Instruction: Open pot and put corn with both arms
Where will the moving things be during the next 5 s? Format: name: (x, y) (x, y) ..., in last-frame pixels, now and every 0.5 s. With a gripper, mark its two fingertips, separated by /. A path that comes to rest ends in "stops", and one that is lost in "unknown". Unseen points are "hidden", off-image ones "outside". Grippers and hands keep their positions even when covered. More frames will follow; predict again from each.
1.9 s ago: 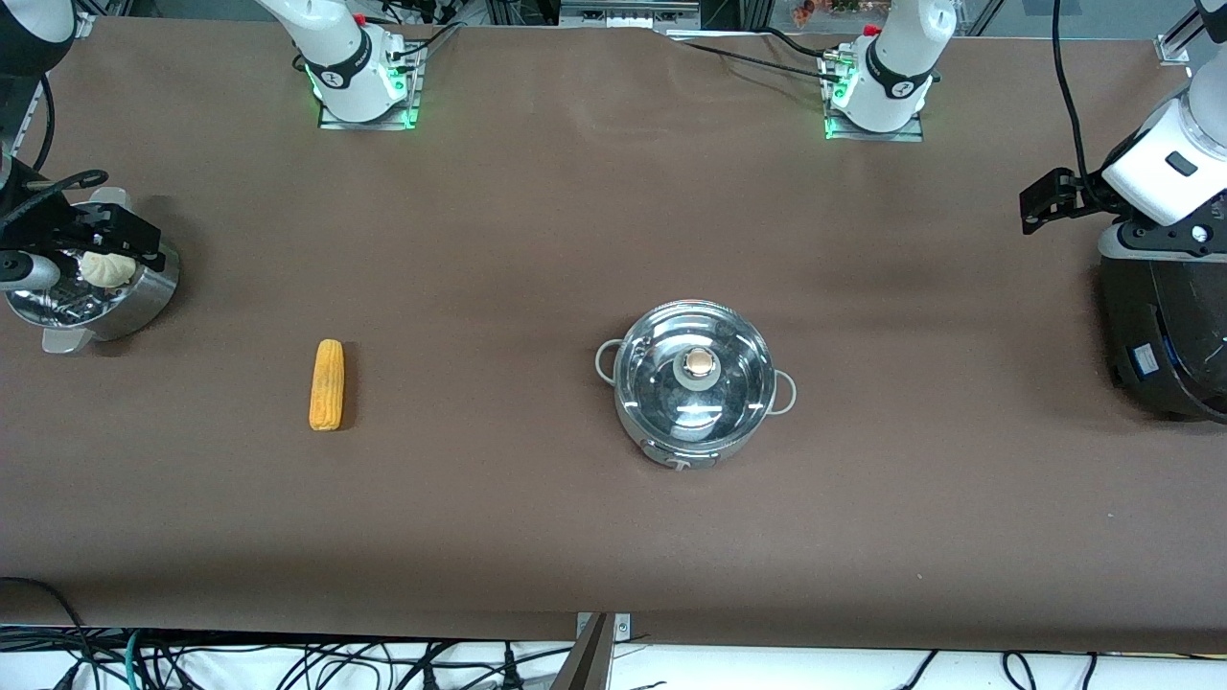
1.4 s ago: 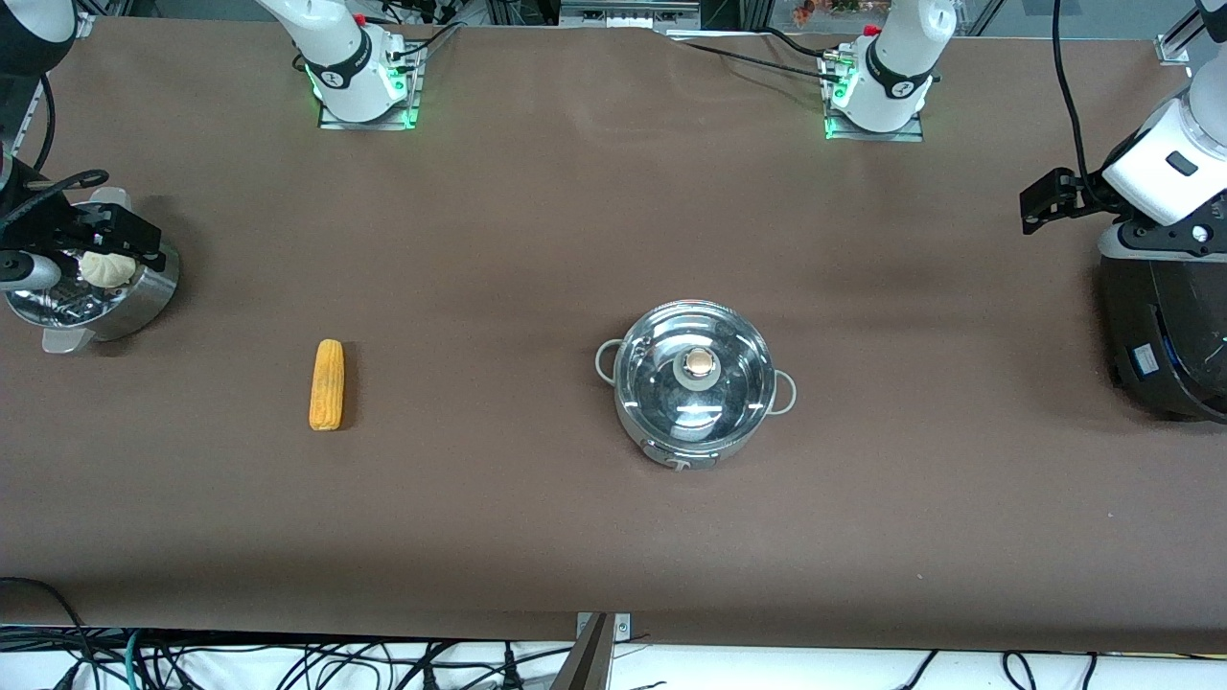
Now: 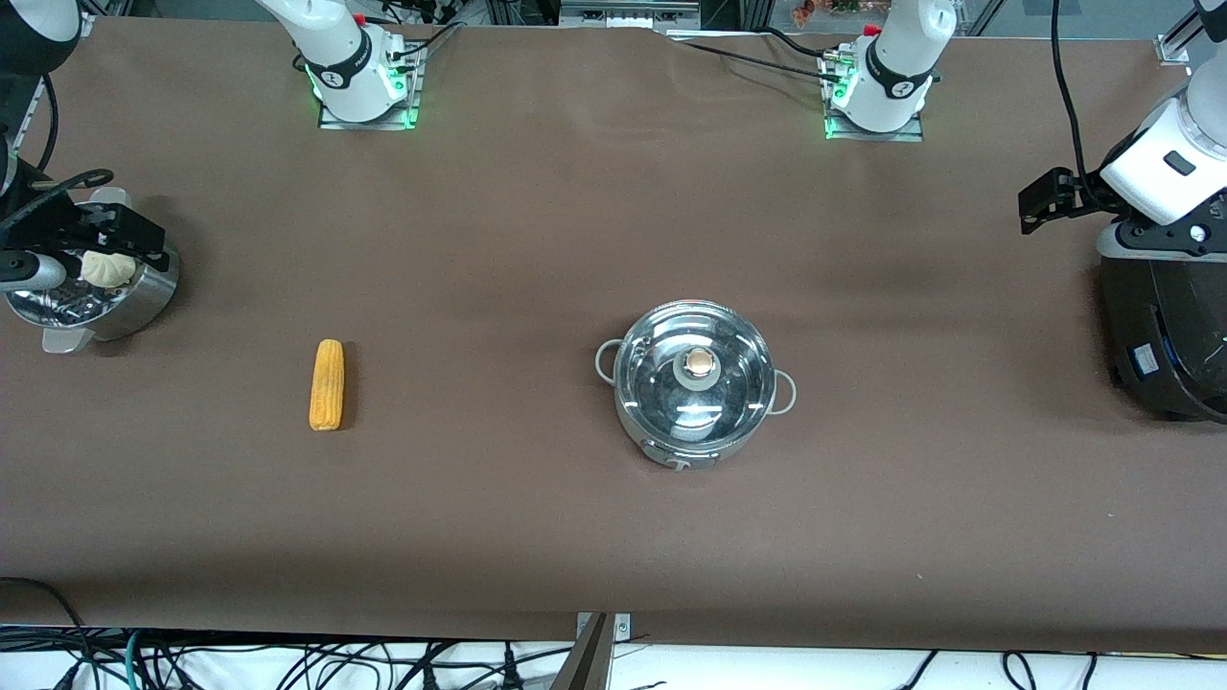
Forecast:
yellow corn cob: (328, 385) (328, 385) (328, 385) (328, 385) (328, 385) (328, 385) (328, 385) (328, 385) (325, 385) (312, 386) (299, 387)
robot's left gripper: (1027, 226)/(1110, 229) (1027, 226)/(1111, 229) (1024, 226)/(1107, 229) (1028, 226)/(1107, 230) (1028, 226)/(1107, 230) (1030, 227)/(1108, 230) (1016, 240)/(1092, 245) (895, 294)/(963, 294) (791, 294)/(857, 288) (708, 330)/(768, 321) (681, 359)/(739, 349)
robot's right gripper: (83, 271)/(163, 266) (107, 312)/(183, 306) (217, 368)/(282, 365) (267, 408)/(324, 406) (289, 404)/(343, 402) (299, 392)/(350, 391) (298, 387)/(348, 386) (291, 385)/(341, 384) (294, 385)/(343, 383) (317, 382)/(340, 380) (308, 383)/(327, 381)

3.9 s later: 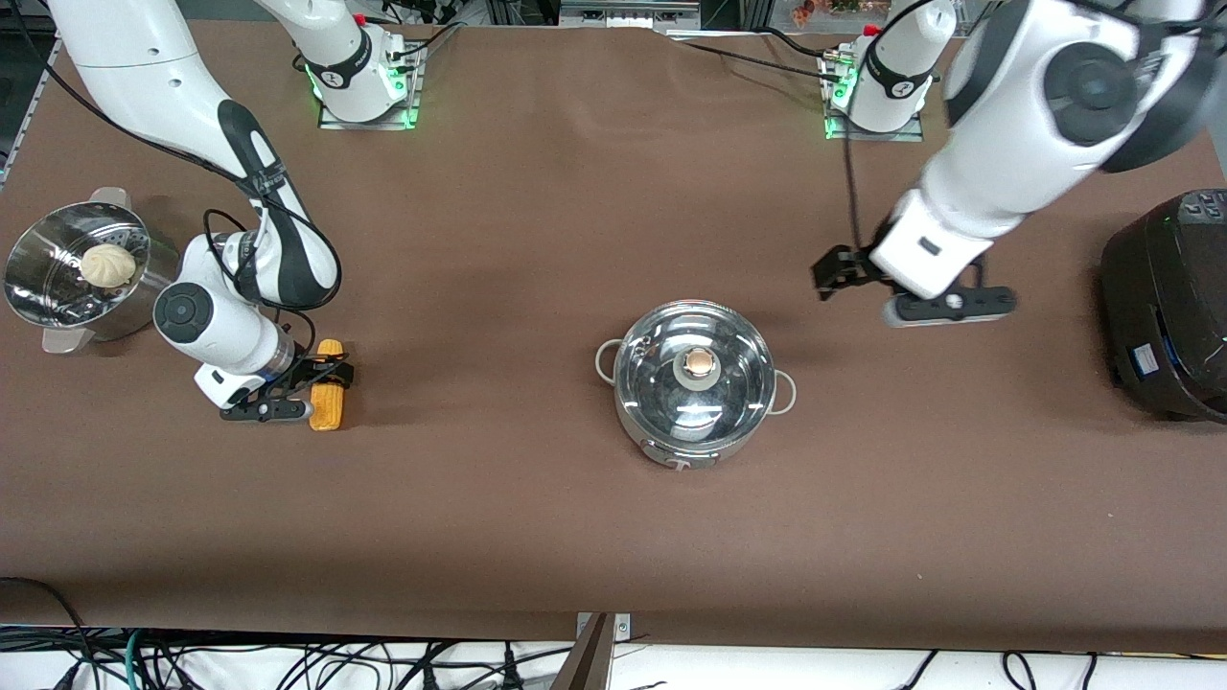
yellow corn cob: (328, 385) (315, 386) (302, 387) (290, 387) (308, 381) (325, 375) (374, 369) (468, 361) (558, 358) (626, 353) (678, 348)
glass pot lid with knob: (694, 372) (694, 372) (694, 372) (694, 372) (696, 371) (697, 370) (748, 372) (869, 376) (957, 383) (952, 389) (940, 393)
robot's left gripper: (821, 293)/(887, 288) (716, 321)/(777, 313) (686, 354)/(745, 344) (669, 368)/(725, 359) (679, 371)/(721, 364) (682, 370)/(713, 366) (718, 365)/(750, 359) (871, 379)/(905, 380) (962, 378)/(993, 382) (949, 380)/(977, 385) (939, 387)/(966, 391)
robot's right gripper: (293, 385)/(343, 383) (312, 384)/(341, 382) (313, 382)/(331, 381) (279, 387)/(300, 385) (251, 387)/(274, 385) (294, 378)/(318, 375) (338, 370)/(362, 366) (440, 351)/(464, 349) (550, 358)/(570, 357) (634, 355)/(653, 353) (673, 347)/(691, 345)

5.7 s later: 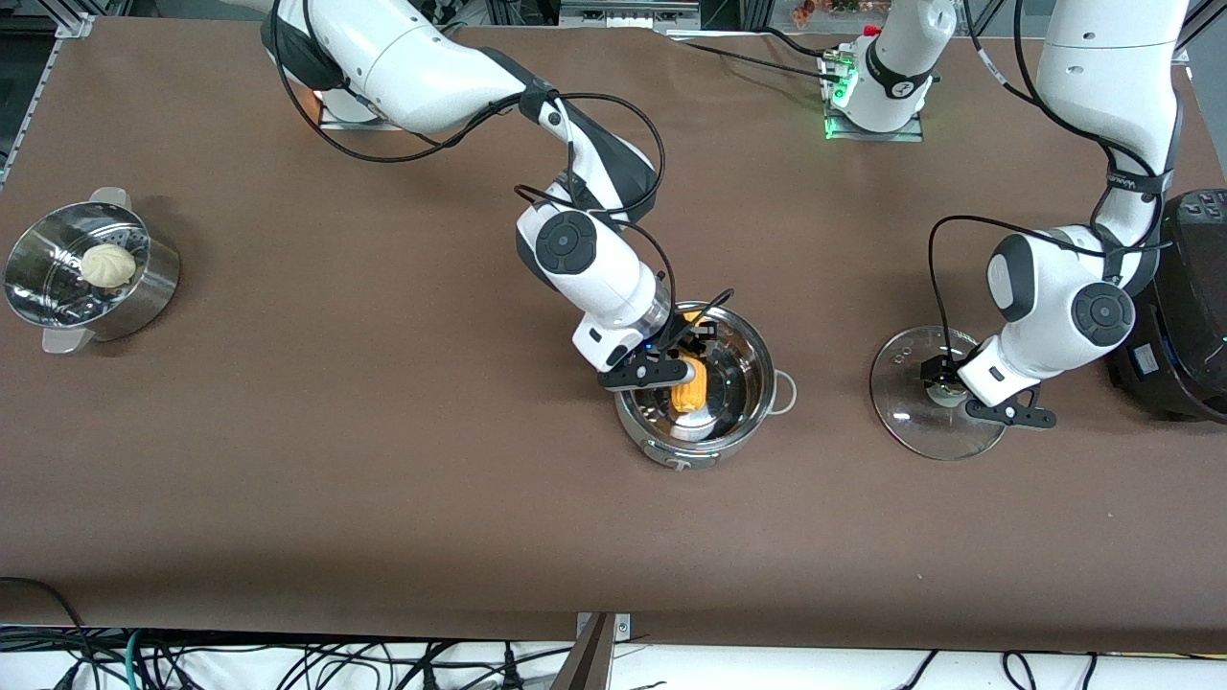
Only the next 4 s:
yellow corn cob: (690, 362) (686, 366) (712, 379) stops
robot's left gripper: (929, 383)/(981, 391) (957, 374)/(1013, 380) (1009, 343)/(1071, 350) (1088, 254)/(1165, 262) (1097, 215)/(1182, 216) (1091, 224)/(1177, 221) (1083, 235)/(1167, 230) (1073, 233)/(1158, 228) (1070, 227)/(1155, 223)
robot's right gripper: (684, 361)/(702, 359) (681, 365)/(702, 363) (666, 365)/(712, 361) (637, 356)/(694, 349) (450, 385)/(514, 378) (253, 366)/(322, 374) (84, 329)/(156, 340) (66, 275)/(140, 281) (83, 280)/(154, 286)

